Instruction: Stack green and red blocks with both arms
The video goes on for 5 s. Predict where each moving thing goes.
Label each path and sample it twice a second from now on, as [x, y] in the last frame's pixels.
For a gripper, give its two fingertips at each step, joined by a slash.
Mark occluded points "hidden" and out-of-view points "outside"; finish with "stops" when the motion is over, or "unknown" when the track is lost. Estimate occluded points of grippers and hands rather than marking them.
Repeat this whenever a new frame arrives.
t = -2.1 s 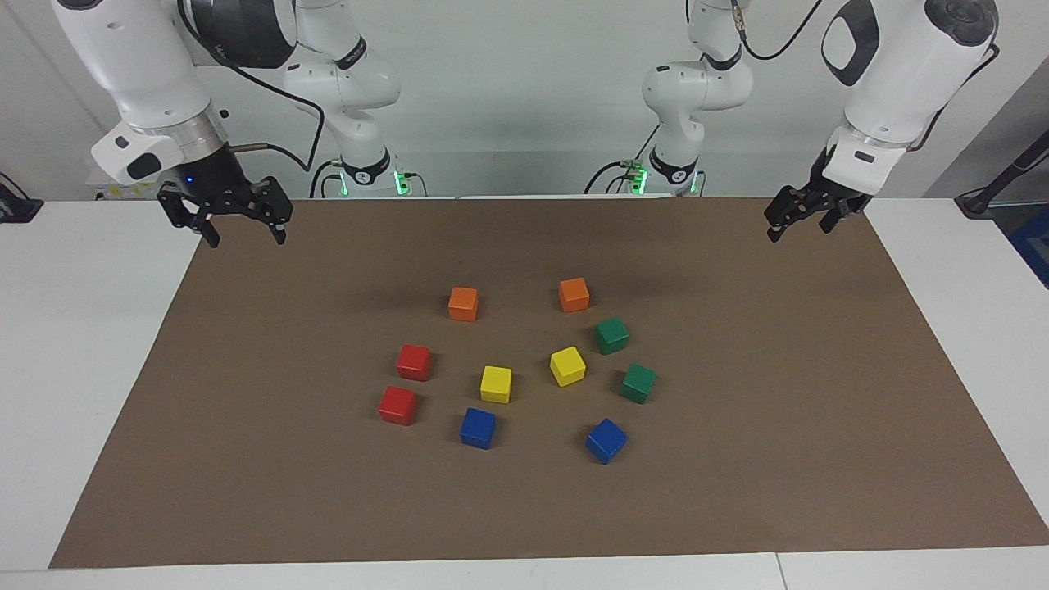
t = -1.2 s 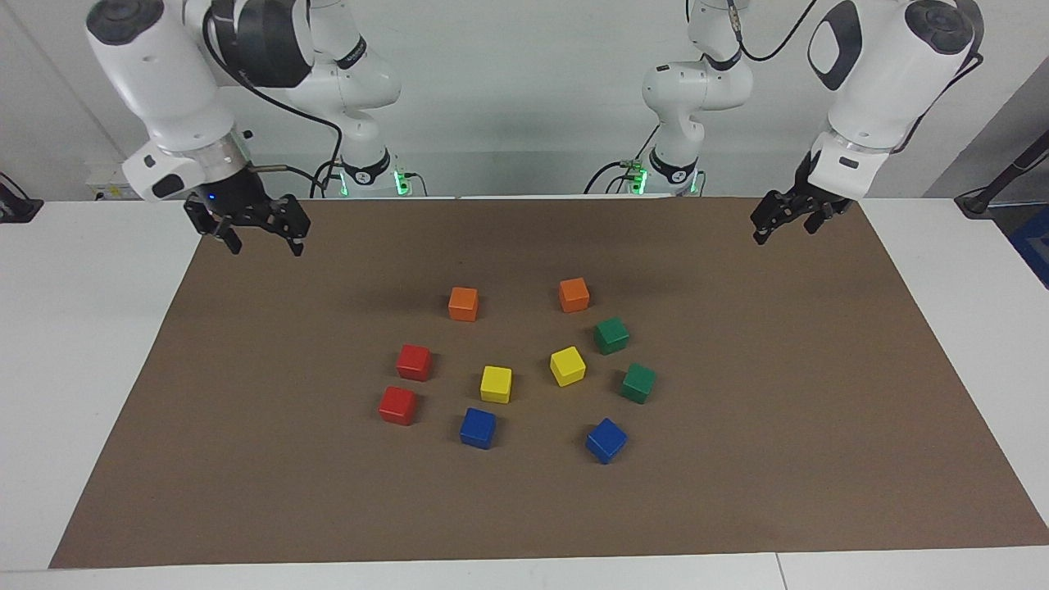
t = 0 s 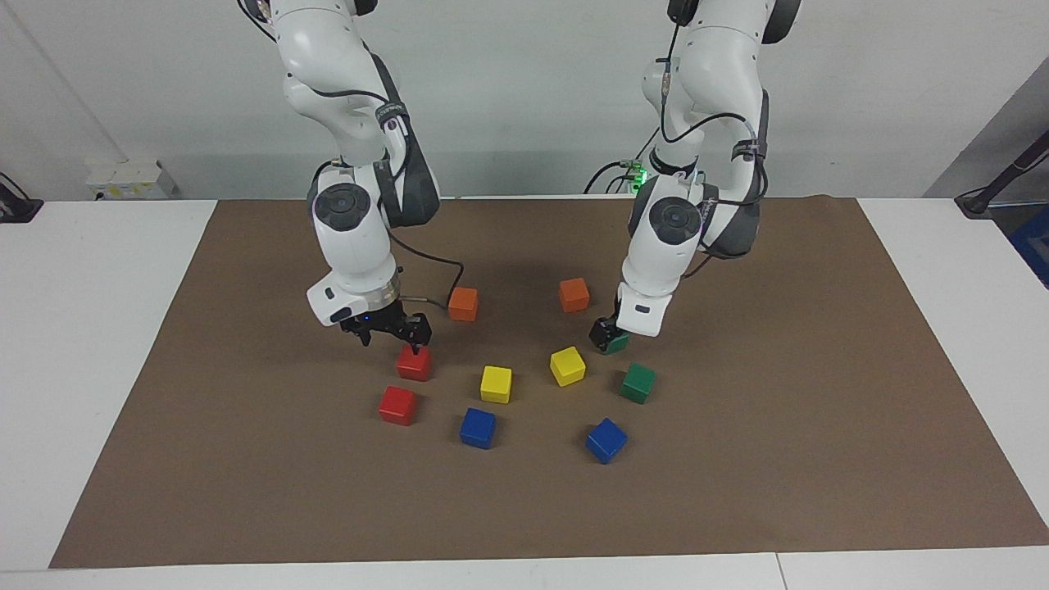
red block: [413, 362] [413, 362] [407, 364] [346, 364] [291, 364] stops
green block: [611, 334] [617, 335] [678, 338] [725, 344] [766, 349] [756, 351] stops
robot's left gripper: [605, 348]/[641, 329] [600, 347]/[626, 330] [669, 344]/[690, 332] [748, 340]/[772, 336] [756, 350]/[780, 348] [743, 352]/[767, 349] [745, 353]/[786, 341] [639, 390]/[662, 358] [645, 401]/[661, 367] [638, 403]/[656, 371] [636, 395]/[645, 375]
robot's right gripper: [369, 345]/[414, 354] [387, 359]/[430, 367] [398, 367]/[423, 372] [331, 371]/[357, 373] [277, 368]/[304, 369] [265, 368]/[309, 369] [307, 363]/[359, 369] [363, 396]/[410, 409] [371, 411]/[416, 425] [382, 417]/[417, 427] [378, 403]/[406, 410]

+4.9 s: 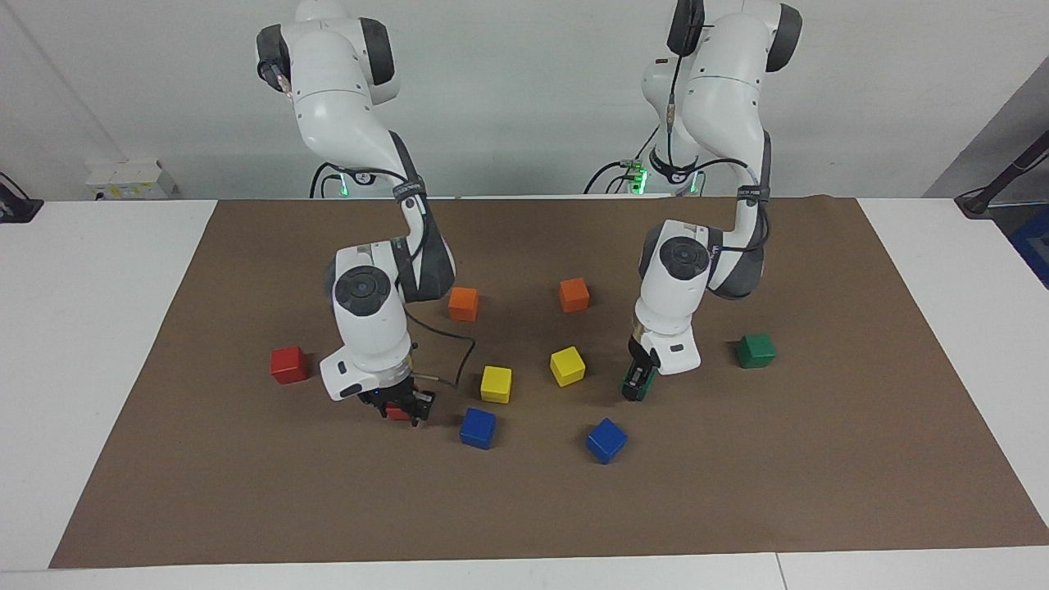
red block: [398, 403] [331, 362] [259, 341] [272, 350] stops
green block: [638, 382] [702, 358] [787, 332] [779, 336] [775, 338] stops
robot's left gripper: [634, 399]/[645, 375] [711, 358]/[731, 342] [771, 339]/[795, 334] [756, 345]/[780, 342] [756, 344]/[781, 342] [752, 345]/[777, 343] [747, 341]/[790, 338] [764, 265]/[810, 259] [762, 238]/[809, 233] [767, 231]/[815, 226] [771, 231]/[819, 225]
robot's right gripper: [385, 413]/[411, 421] [303, 357]/[336, 358] [251, 355]/[282, 353] [261, 365]/[291, 363] [265, 367]/[294, 365] [265, 368]/[295, 367] [251, 363]/[301, 361] [221, 301]/[282, 297] [228, 244]/[290, 238] [224, 240]/[285, 234] [220, 222]/[281, 217]

